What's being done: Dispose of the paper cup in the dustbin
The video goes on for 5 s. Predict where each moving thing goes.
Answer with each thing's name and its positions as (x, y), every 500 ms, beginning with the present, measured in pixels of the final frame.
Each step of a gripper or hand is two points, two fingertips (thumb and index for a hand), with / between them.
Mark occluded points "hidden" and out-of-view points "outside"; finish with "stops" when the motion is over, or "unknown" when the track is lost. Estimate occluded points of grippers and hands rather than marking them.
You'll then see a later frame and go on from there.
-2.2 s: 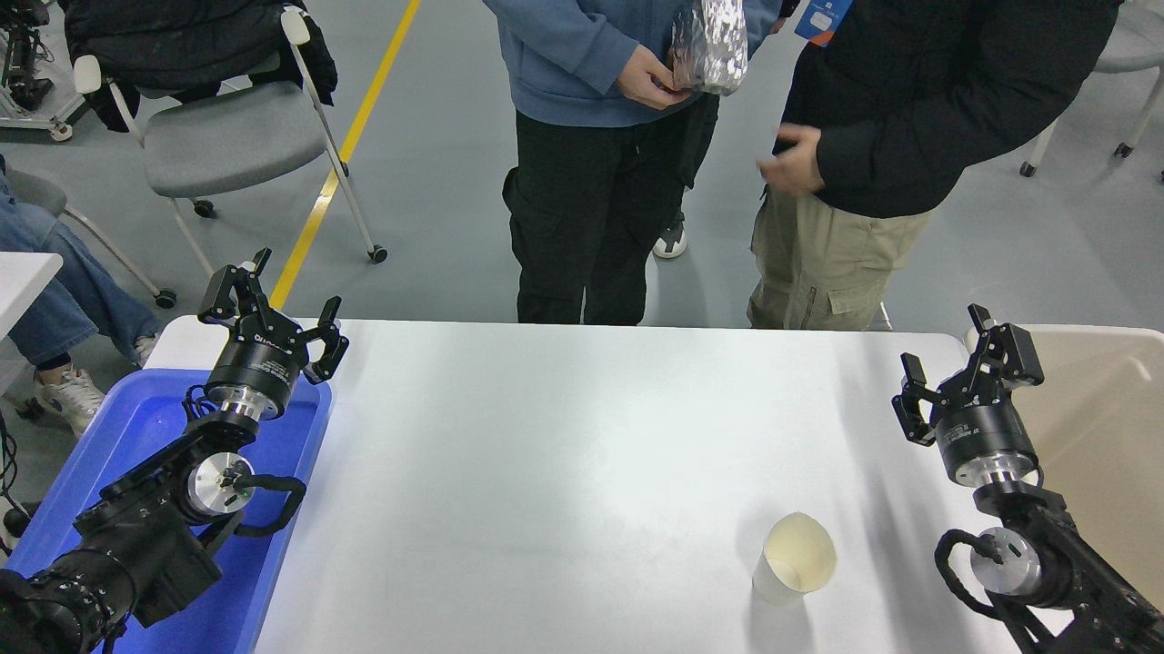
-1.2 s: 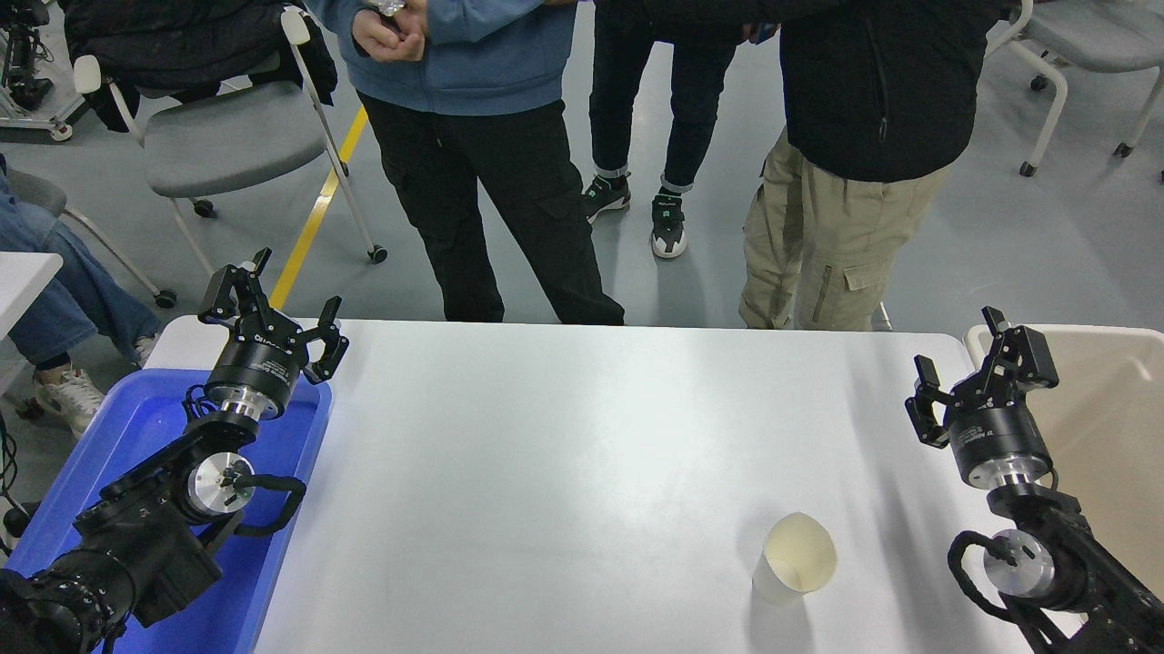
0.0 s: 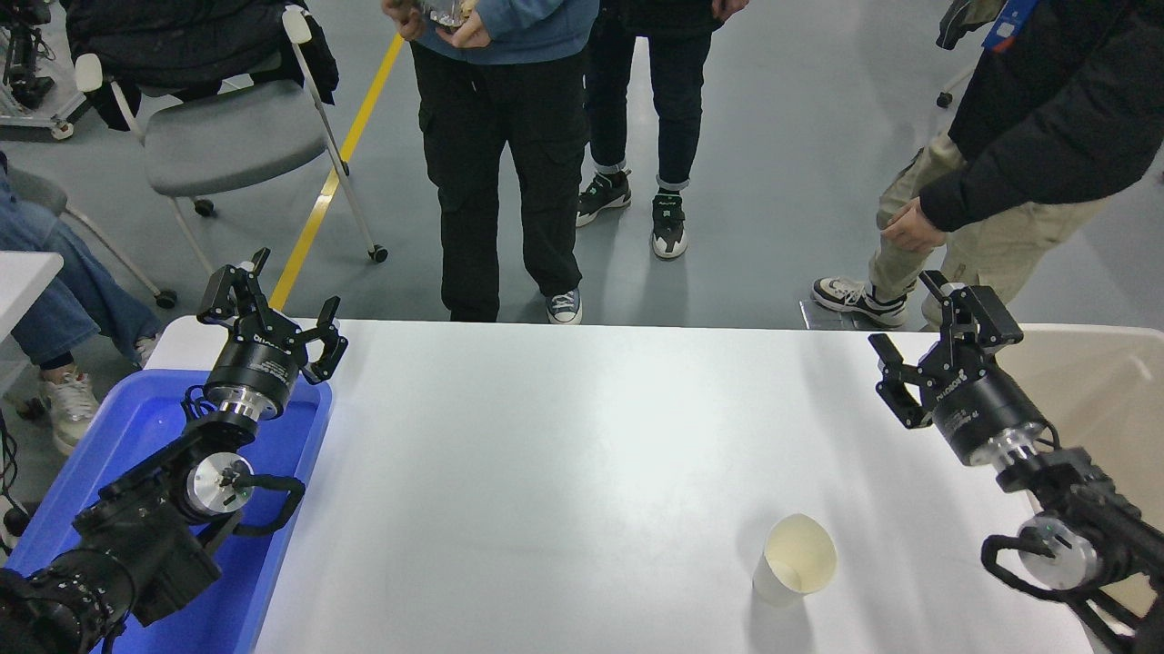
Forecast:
white paper cup: (793, 558) (793, 558) (793, 558) (793, 558) (793, 558) (794, 559) (795, 561) (814, 532) (869, 443) (902, 362) (985, 327)
aluminium foil tray: (446, 4) hidden hidden hidden (566, 49) (642, 70) (762, 106) (641, 183) (647, 175) (638, 146) (685, 59)
right gripper: (875, 336)/(928, 274) (846, 389)/(841, 335) (822, 437)/(798, 413) (815, 503)/(797, 493) (806, 552)/(789, 539) (809, 558)/(792, 544) (824, 550)/(806, 536) (844, 521)/(827, 508) (902, 434)/(881, 420) (940, 352)/(916, 339) (1032, 321)/(1006, 308)
left hand: (411, 15)/(415, 33) outside (371, 4)/(375, 13) (434, 3)/(438, 12) (503, 12)/(496, 25) (597, 33)/(581, 48) (715, 58)/(696, 72) (596, 113)/(620, 114) (632, 113)/(644, 118) (625, 98)/(616, 114) (626, 38)/(626, 51)
right hand: (898, 214)/(882, 234) (923, 170)/(910, 190) (919, 152)/(907, 174) (899, 160)/(890, 183) (857, 148)/(854, 171) (841, 142)/(840, 164) (853, 145)/(851, 166) (936, 119)/(924, 138) (938, 119)/(932, 143) (900, 144)/(893, 164) (847, 87)/(871, 115)

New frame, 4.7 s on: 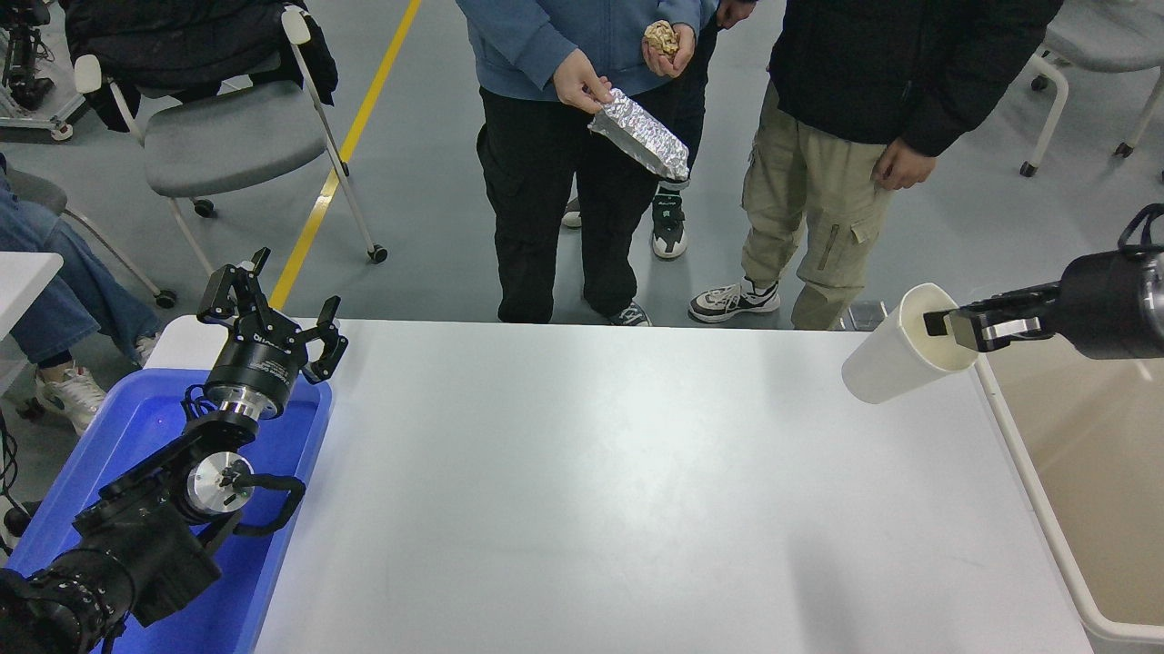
white paper cup: (909, 345) (1028, 316) (1143, 355) hidden (1162, 429) (1155, 448) (1161, 454) (1162, 457) (1162, 458) (1162, 458) (1105, 509)
aluminium foil tray: (638, 134) (712, 16) (674, 39) (648, 94) (657, 84) (648, 91) (642, 100) (647, 95) (650, 88) (658, 78) (696, 83)
right gripper: (949, 334)/(924, 322) (1079, 313)/(1053, 300) outside outside outside outside outside outside outside outside outside
left hand: (607, 93)/(602, 109) (636, 6)/(640, 17) (635, 4)/(621, 23) (613, 31)/(602, 47) (618, 22)/(609, 40) (624, 18)/(613, 35) (620, 26)/(610, 42) (624, 21)/(614, 37) (622, 16)/(613, 33) (622, 11)/(614, 26) (661, 22)/(652, 38)
right hand: (880, 162)/(875, 184) (828, 45)/(869, 76) (763, 10)/(770, 28) (827, 96)/(852, 139) (775, 69)/(793, 89) (753, 67)/(782, 87) outside (908, 171)/(906, 189) (899, 174)/(895, 193) stops

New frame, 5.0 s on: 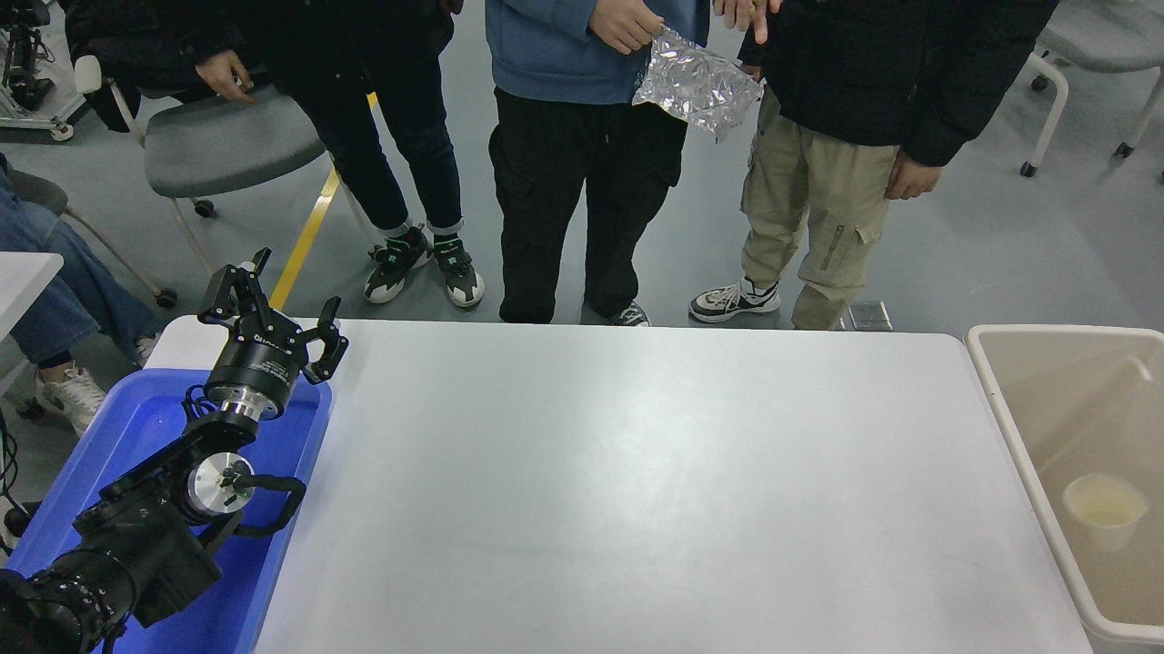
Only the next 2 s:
aluminium foil tray: (697, 84) (717, 62) (710, 67) (692, 66) (681, 82)
right gripper: outside outside outside (1104, 378)/(1160, 309) (1005, 344)/(1071, 283)
left hand: (662, 22)/(653, 38) (665, 11)/(659, 29) (657, 13)/(651, 32) (639, 15)/(632, 33) (643, 27)/(635, 42)
right hand: (893, 178)/(888, 198) (916, 180)/(911, 198) (941, 197)/(934, 217) (947, 199)/(940, 217) outside

